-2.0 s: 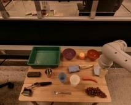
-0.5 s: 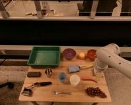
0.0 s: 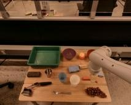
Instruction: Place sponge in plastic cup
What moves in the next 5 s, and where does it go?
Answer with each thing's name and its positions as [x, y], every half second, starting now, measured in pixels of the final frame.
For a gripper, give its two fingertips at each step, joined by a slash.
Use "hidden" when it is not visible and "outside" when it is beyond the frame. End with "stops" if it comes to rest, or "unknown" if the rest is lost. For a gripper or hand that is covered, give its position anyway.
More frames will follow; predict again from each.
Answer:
robot's right gripper: [92, 82]/[87, 67] [87, 82]/[82, 68] [79, 78]/[74, 64] [76, 72]/[72, 59] [74, 72]/[70, 59] [71, 72]/[66, 60] [72, 74]/[67, 62] [73, 75]/[69, 63] [73, 75]/[69, 64] [73, 72]/[71, 67] [72, 70]/[72, 70]

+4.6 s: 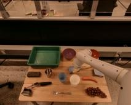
blue sponge: [74, 69] [73, 68] [72, 65] [72, 66] [68, 68] [63, 70] [60, 73] [59, 74] [59, 76] [60, 75] [62, 74]
robot's right gripper: [72, 72]/[71, 68] [72, 70]/[72, 69] [72, 66]/[72, 65] [72, 68]/[72, 67] [69, 70]/[68, 69] [63, 72]/[63, 71] [60, 74]/[60, 73] [60, 76]/[59, 75] [59, 77]/[58, 76] [60, 76]/[60, 75] [61, 76]/[61, 75]

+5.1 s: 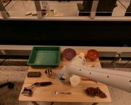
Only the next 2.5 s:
robot's right gripper: [62, 76]/[61, 75] [63, 77]/[61, 73] [65, 82]/[59, 70] [65, 83]/[58, 70] [64, 83]/[57, 69] [68, 77]/[62, 63]

